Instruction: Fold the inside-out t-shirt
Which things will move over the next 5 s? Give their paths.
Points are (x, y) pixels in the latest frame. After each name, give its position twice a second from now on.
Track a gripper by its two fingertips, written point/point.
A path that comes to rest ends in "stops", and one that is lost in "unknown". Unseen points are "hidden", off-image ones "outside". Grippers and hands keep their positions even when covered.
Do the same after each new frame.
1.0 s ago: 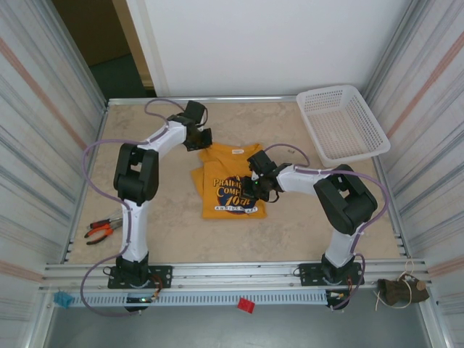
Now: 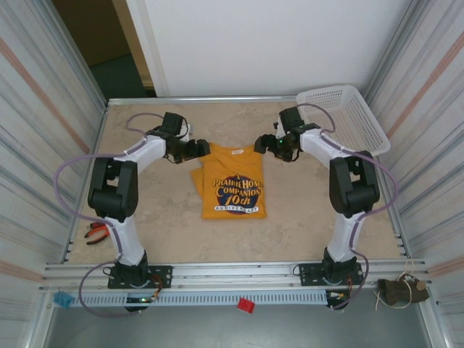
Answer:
orange printed t-shirt: (231, 181) (231, 181) (232, 181) (232, 165) (234, 154) (239, 153) (244, 152) (241, 136) (237, 156) (237, 162) (238, 163)
robot's left gripper: (192, 157)/(208, 153) (200, 160)/(214, 155) (214, 160)/(223, 156) (218, 152)/(218, 152) (216, 101)/(216, 101) (219, 172)/(220, 172) (221, 139)/(222, 138) (215, 98)/(216, 98) (212, 170)/(213, 170) (221, 139)/(222, 139) (221, 147)/(228, 147)
robot's right gripper: (257, 150)/(274, 156) (251, 156)/(266, 161) (241, 156)/(252, 161) (250, 154)/(250, 154) (253, 104)/(253, 104) (254, 173)/(255, 173) (259, 140)/(259, 140) (255, 98)/(256, 98) (247, 175)/(248, 175) (255, 151)/(255, 151) (258, 160)/(264, 164)

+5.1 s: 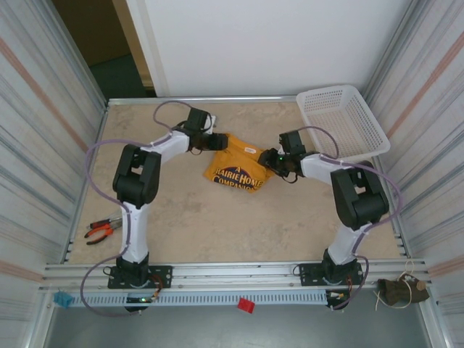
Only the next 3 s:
orange printed t-shirt: (239, 164) (240, 164) (233, 161) (213, 155) (184, 150) (178, 149) (178, 149)
robot's left gripper: (213, 144)/(225, 144) (225, 134)/(238, 133) (225, 157)/(236, 152) (188, 150)/(199, 143) (156, 128)/(176, 122) (136, 161)/(162, 159) (142, 166)/(166, 167)
robot's right gripper: (261, 161)/(269, 166) (253, 158)/(255, 159) (258, 169)/(262, 172) (283, 136)/(292, 145) (305, 145)/(325, 158) (319, 157)/(345, 163) (314, 163)/(338, 167)

